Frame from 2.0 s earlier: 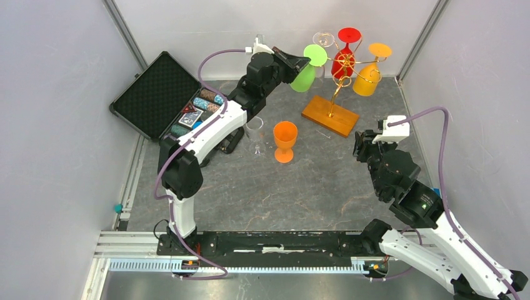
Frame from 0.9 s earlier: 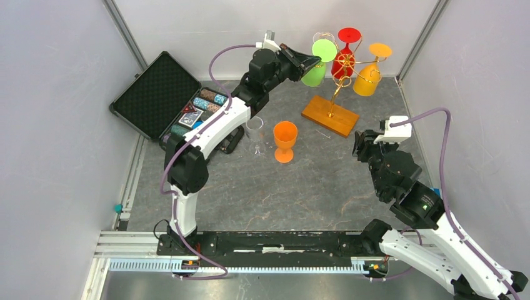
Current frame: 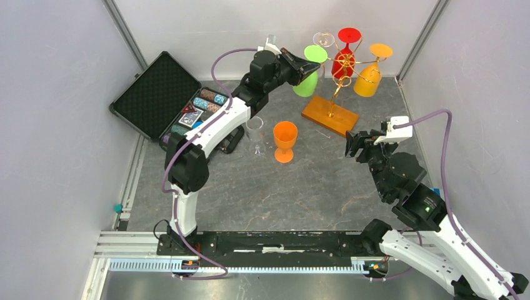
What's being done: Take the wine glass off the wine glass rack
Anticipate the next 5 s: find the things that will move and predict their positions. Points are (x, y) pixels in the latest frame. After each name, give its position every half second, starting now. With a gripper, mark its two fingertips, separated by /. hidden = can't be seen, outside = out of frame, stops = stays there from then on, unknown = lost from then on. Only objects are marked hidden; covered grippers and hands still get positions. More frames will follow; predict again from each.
green wine glass: (309, 75) (318, 79) (326, 82) (326, 82) (328, 78) (326, 84) (325, 81) (324, 82) (324, 83) (322, 82) (320, 80)
robot's left gripper: (319, 65)/(319, 65) (313, 70)/(317, 63) (310, 69)/(316, 59) (323, 75)/(331, 65) (329, 76)/(335, 69) (329, 69)/(333, 64) (333, 65)/(333, 65) (332, 66)/(332, 66) stops

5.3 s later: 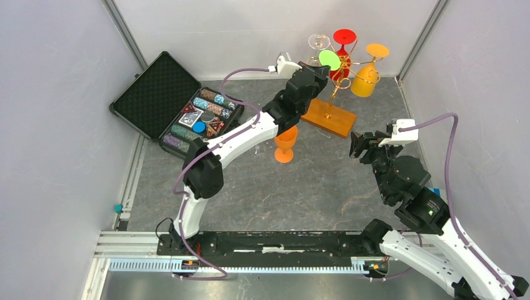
green wine glass: (320, 80) (320, 77) (318, 97) (302, 101) (287, 97) (285, 99) (294, 100) (308, 97) (323, 105) (320, 128) (319, 140)
robot's left gripper: (328, 67)/(328, 67) (326, 65)/(326, 65) (320, 84)/(320, 84) (278, 89)/(278, 89) (255, 98)/(255, 98) (250, 102)/(250, 102) (248, 101)/(248, 101) (249, 105)/(237, 103) (222, 118)/(243, 118) (218, 132)/(242, 133) (221, 137)/(246, 139)
robot's right gripper: (352, 130)/(373, 130) (353, 130)/(374, 130) (346, 131)/(370, 130) (318, 134)/(339, 129) (305, 139)/(312, 126) (300, 129)/(301, 110) (306, 124)/(306, 120) (313, 115)/(313, 115) (330, 121)/(330, 121) (322, 147)/(322, 147) (314, 149)/(314, 149)

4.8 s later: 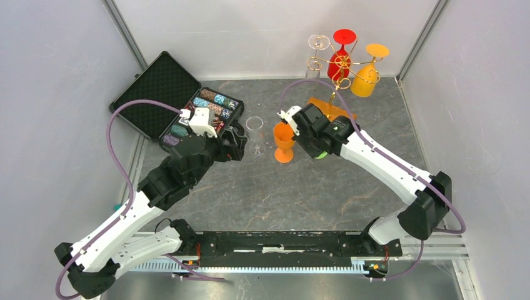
robot's right gripper: (313, 149)/(313, 149) (313, 150)/(313, 150) (309, 145)/(313, 141) (301, 133)/(311, 122) (344, 64)/(372, 56) (397, 57)/(413, 68) (397, 54)/(401, 62) (391, 59)/(393, 64) (389, 56)/(391, 60) (386, 56)/(387, 61) (385, 50)/(386, 56)

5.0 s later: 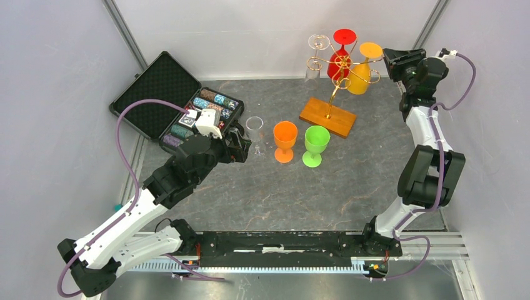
yellow wine glass: (362, 72) (363, 73) (366, 74) (371, 68) (375, 66) (368, 69) (365, 65) (371, 57) (378, 49) (416, 38) (395, 58)
robot's left gripper: (225, 138)/(249, 140) (225, 138)/(249, 140) (225, 138)/(249, 140) (225, 138)/(249, 140) (224, 138)/(248, 140) (222, 137)/(246, 139) (221, 138)/(245, 140) (221, 138)/(245, 140) (221, 138)/(245, 140) (222, 139)/(246, 141) (245, 134)/(264, 142)
robot's right gripper: (385, 50)/(386, 56) (386, 46)/(387, 54) (384, 48)/(385, 54) (385, 50)/(385, 50) (389, 51)/(389, 51) (384, 54)/(384, 54) (375, 51)/(375, 51) (377, 42)/(377, 42) (393, 35)/(393, 35) (429, 29)/(429, 29) (410, 54)/(410, 54)

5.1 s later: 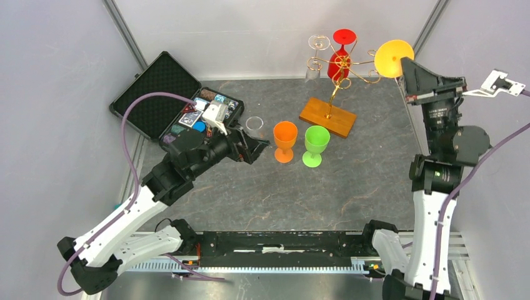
yellow wine glass: (392, 61) (356, 79) (338, 95) (330, 104) (325, 105) (308, 109) (257, 139) (227, 166) stops
robot's left gripper: (249, 133)/(268, 141) (285, 107)/(292, 109) (309, 88)/(306, 82) (310, 90)/(308, 89) (307, 97)/(307, 97) (297, 105)/(297, 105) (250, 131)/(250, 131) (234, 164)/(234, 164) (236, 165)/(236, 165) (233, 162)/(243, 165) (231, 140)/(254, 149)
robot's right gripper: (407, 57)/(407, 57) (387, 86)/(387, 86) (378, 105)/(378, 105) (372, 107)/(372, 107) (367, 106)/(367, 106) (362, 105)/(351, 107) (348, 102)/(354, 107) (346, 111)/(358, 115) (349, 110)/(362, 114) (348, 111)/(362, 114) (348, 102)/(363, 103)

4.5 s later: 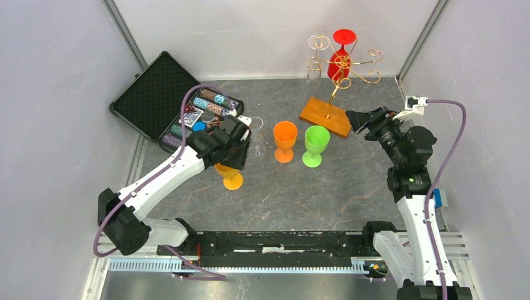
clear wine glass: (316, 59) (316, 59) (316, 59) (316, 59) (316, 59) (316, 59) (316, 59) (318, 59) (322, 57) (326, 50) (326, 46)
robot's left gripper: (232, 162)/(243, 165) (232, 138)/(256, 146) (236, 130)/(259, 139) (236, 132)/(258, 141) stops
robot's right gripper: (348, 111)/(361, 114) (348, 99)/(363, 100) (347, 51)/(354, 55) (328, 43)/(333, 48) (329, 39)/(334, 47) (324, 41)/(329, 51) (324, 41)/(327, 47) (327, 41)/(328, 42) (329, 38)/(329, 38) (333, 31)/(333, 31) (330, 26)/(330, 26)

